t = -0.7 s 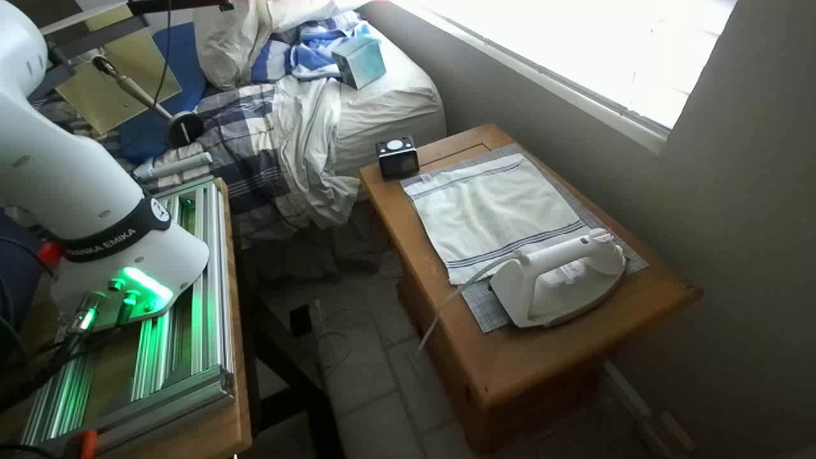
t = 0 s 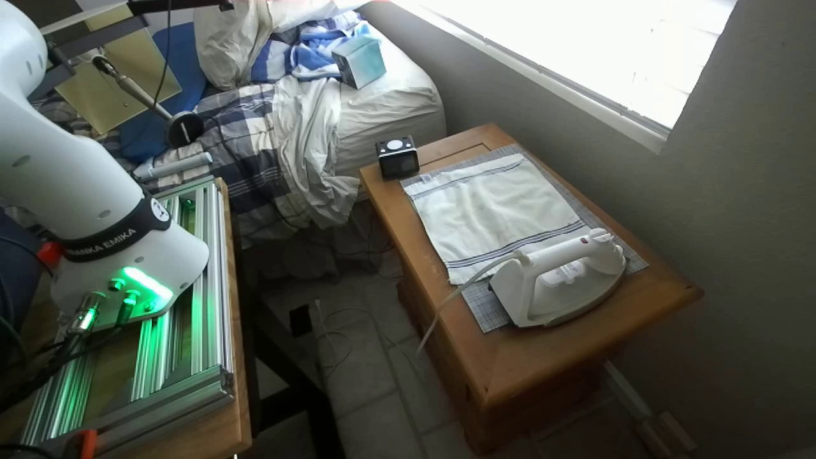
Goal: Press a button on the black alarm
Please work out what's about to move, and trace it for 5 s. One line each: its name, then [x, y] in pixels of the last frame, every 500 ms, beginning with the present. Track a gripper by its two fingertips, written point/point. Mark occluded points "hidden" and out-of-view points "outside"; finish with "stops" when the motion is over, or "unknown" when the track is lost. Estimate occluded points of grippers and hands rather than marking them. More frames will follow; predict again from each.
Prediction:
gripper: outside outside [312, 32]/[308, 17] [339, 88]/[338, 71] [339, 80]/[338, 64] [340, 90]/[338, 73] [353, 114]/[352, 102] [373, 125]/[373, 123] [385, 136]/[385, 136] stops

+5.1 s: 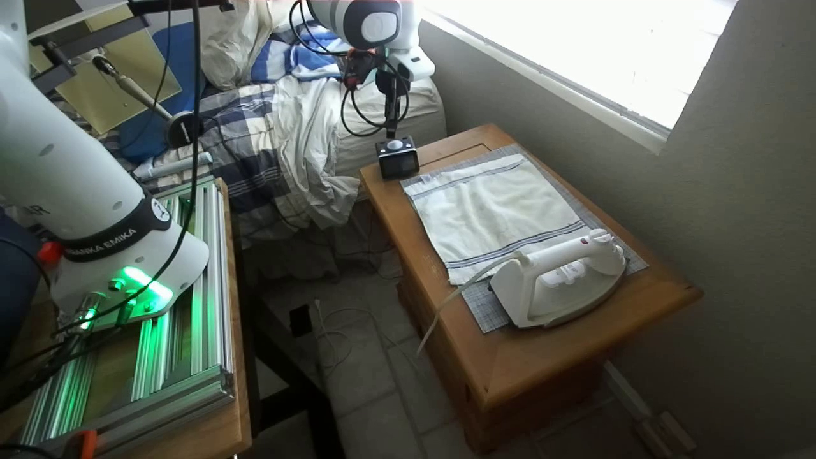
gripper: [391, 137]/[391, 137] [393, 138]/[393, 138] [392, 141]/[392, 141] [394, 140]/[394, 140] [398, 141]/[398, 141] [399, 145]/[399, 145] [391, 150]/[392, 150] [386, 151]/[386, 151] [385, 150]/[385, 150] [393, 138]/[393, 138] [410, 112]/[410, 102]

